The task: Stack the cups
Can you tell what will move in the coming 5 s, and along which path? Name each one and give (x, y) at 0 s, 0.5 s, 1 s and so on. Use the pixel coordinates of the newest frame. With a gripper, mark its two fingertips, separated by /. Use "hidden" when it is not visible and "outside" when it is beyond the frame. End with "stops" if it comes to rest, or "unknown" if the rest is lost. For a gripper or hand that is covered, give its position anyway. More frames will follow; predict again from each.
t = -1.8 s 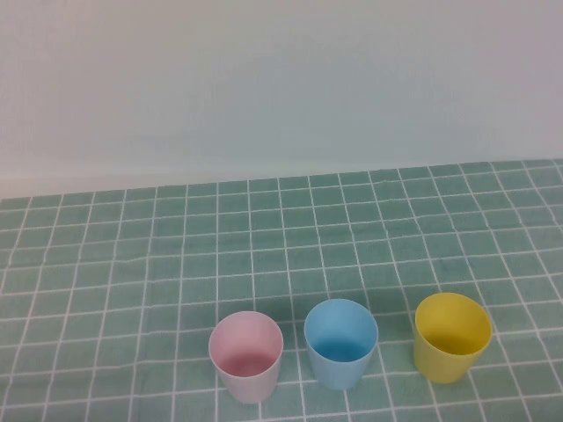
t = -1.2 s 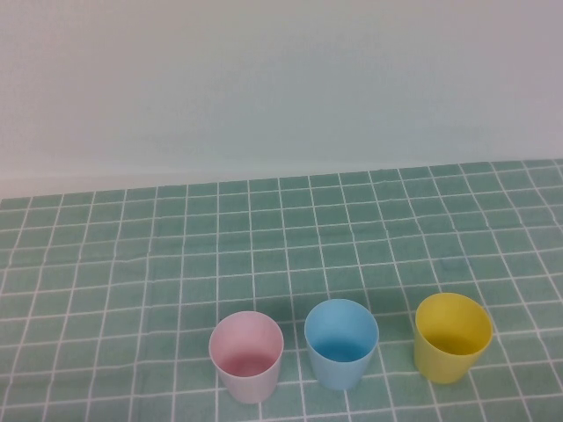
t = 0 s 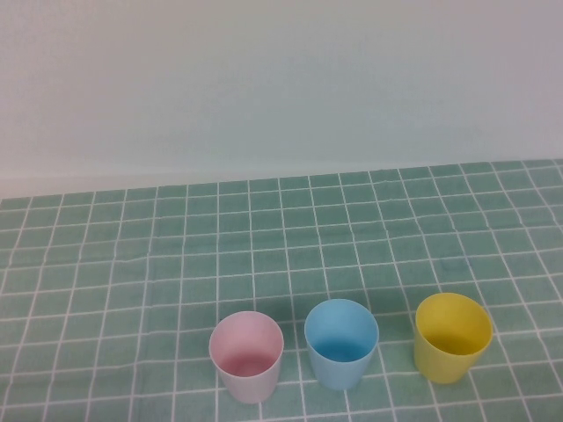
robot's left gripper: outside outside outside outside outside outside outside outside outside (90, 262)/(116, 268) (174, 301)/(201, 312)

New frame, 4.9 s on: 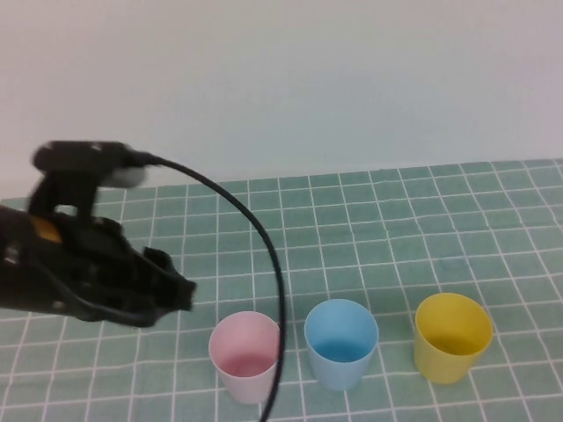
pink cup: (246, 356) (246, 356) (245, 357) (243, 360) (238, 358) (265, 305) (319, 277) (336, 304) (335, 310) (338, 330) (340, 334)
robot's left gripper: (158, 294)/(186, 304) (214, 313)/(239, 326) (207, 316)/(231, 330) (203, 335)/(228, 348) (216, 347)/(218, 348) (214, 243)/(215, 243) (291, 271)/(292, 271) (311, 284)/(313, 284) (309, 293)/(310, 294) (292, 269)/(303, 277) (132, 99)/(133, 99)

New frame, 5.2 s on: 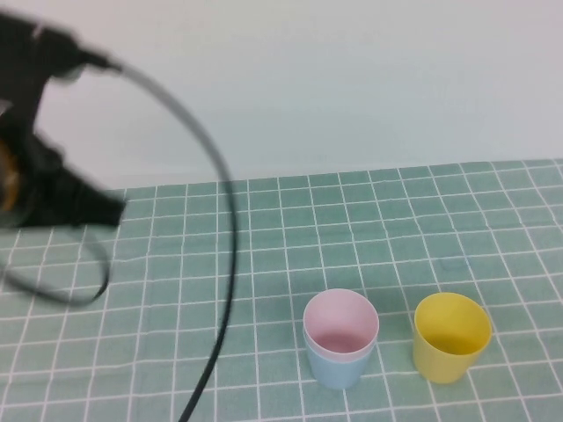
yellow cup: (451, 338) (451, 338) (451, 338) (451, 338) (451, 324) (450, 219) (389, 238) (344, 297) (340, 314) (340, 322) (340, 324)
robot's left gripper: (50, 155)/(50, 155) outside outside outside outside outside outside outside outside stops
robot's right gripper: outside outside (492, 305)/(509, 295) (464, 318)/(491, 301) (462, 337)/(480, 327) (505, 243)/(507, 242) (370, 233)/(372, 231) (358, 276)/(360, 275) (344, 289)/(353, 281) (381, 185)/(383, 184) (410, 119)/(410, 119)

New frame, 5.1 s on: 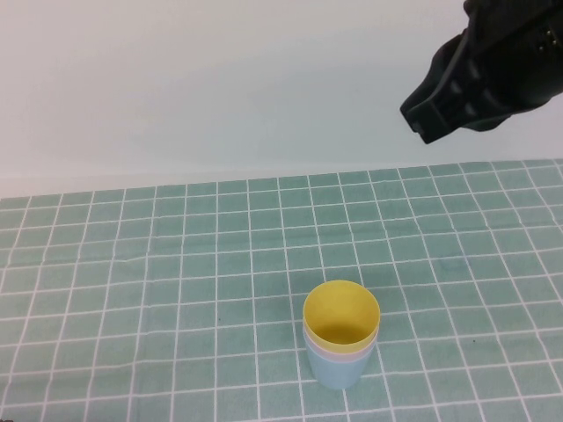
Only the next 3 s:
robot's right gripper: (407, 120)/(407, 120) (473, 114)/(473, 114) (498, 106)/(498, 106) outside outside outside outside

